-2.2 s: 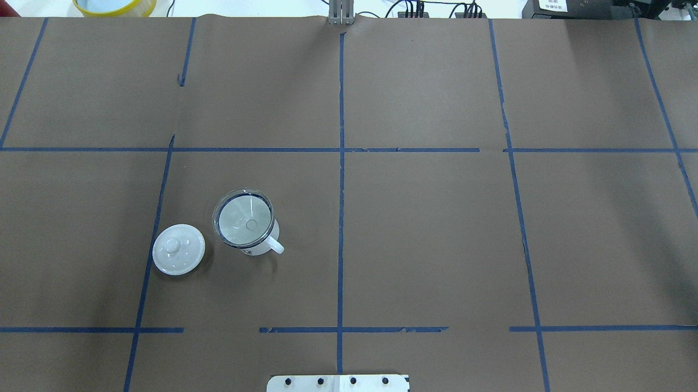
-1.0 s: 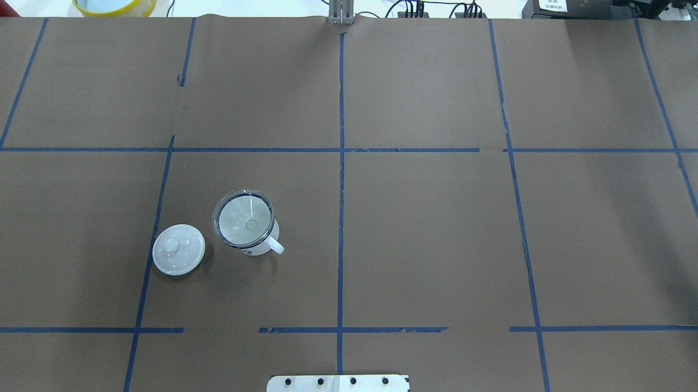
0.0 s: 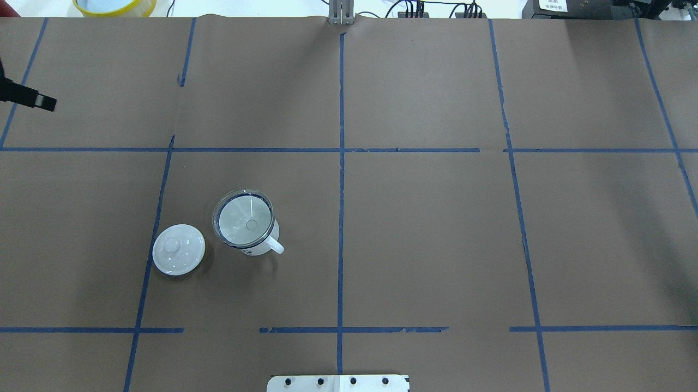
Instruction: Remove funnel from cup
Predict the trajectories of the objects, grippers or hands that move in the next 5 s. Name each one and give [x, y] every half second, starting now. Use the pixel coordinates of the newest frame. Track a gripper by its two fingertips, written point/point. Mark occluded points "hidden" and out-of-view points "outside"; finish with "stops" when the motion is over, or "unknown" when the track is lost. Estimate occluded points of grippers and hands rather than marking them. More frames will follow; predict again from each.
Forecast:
clear glass funnel: [244, 219] [244, 219] [244, 219] [244, 218] [241, 213] [238, 209] [237, 177] [238, 118] [251, 89] [253, 84] [254, 84]
robot's left gripper: [16, 93]/[52, 105] [144, 157]/[185, 156] [219, 197]/[265, 191] [244, 209]/[287, 204] [261, 213]/[280, 211] [272, 211]/[273, 211] [252, 160]/[254, 160] [255, 90]/[257, 89] [261, 62]/[261, 60] [258, 61]/[258, 60] [254, 67]/[259, 58]

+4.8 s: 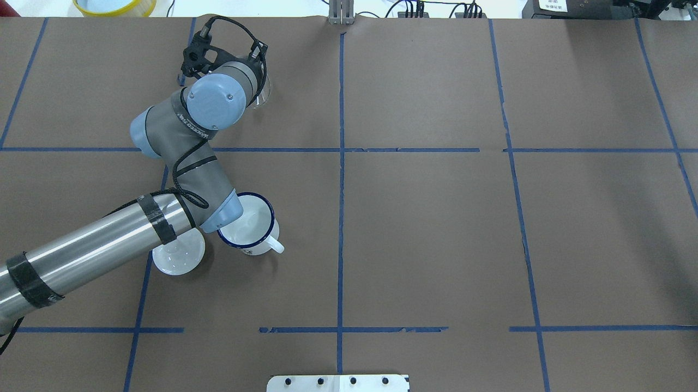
robot's left gripper: [256, 63]/[257, 61] [248, 76]/[263, 51] [232, 85]/[261, 59] [167, 111]/[211, 100] [122, 172]/[170, 177] [150, 221]/[191, 229] [148, 226]/[189, 235] [149, 236]/[187, 245] [154, 245]/[185, 252] [164, 243]/[192, 250] [162, 242]/[189, 249]

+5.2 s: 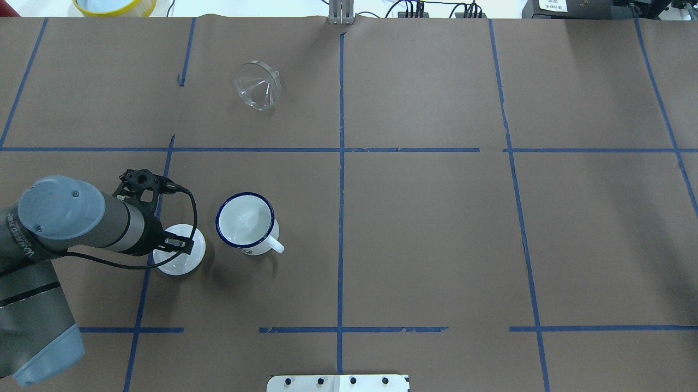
white lid with knob: [179, 249] [181, 247] [166, 216] [189, 199] [226, 206] [239, 220] stops
robot's left gripper: [163, 242]/[188, 248] [169, 241]/[184, 245] [141, 206]/[159, 209] [175, 183]/[195, 186] [219, 201]/[237, 202] [226, 211]/[244, 213] [227, 212]/[245, 213] [229, 211]/[246, 212] [231, 210]/[248, 211] [230, 210]/[248, 211] [222, 208]/[253, 211]

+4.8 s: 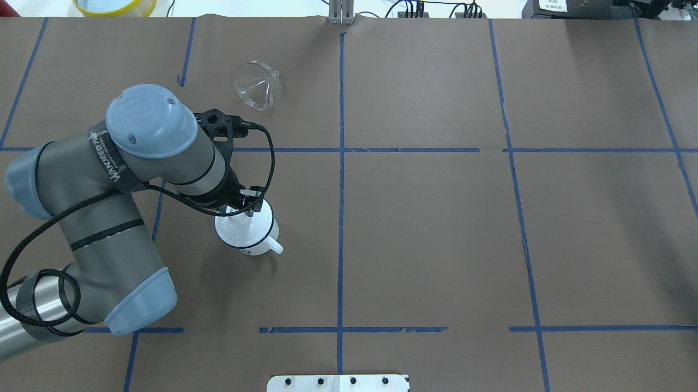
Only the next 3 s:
robot's left gripper: [228, 209]/[249, 211] [206, 194]/[251, 201] [90, 115]/[136, 132] outside outside outside outside

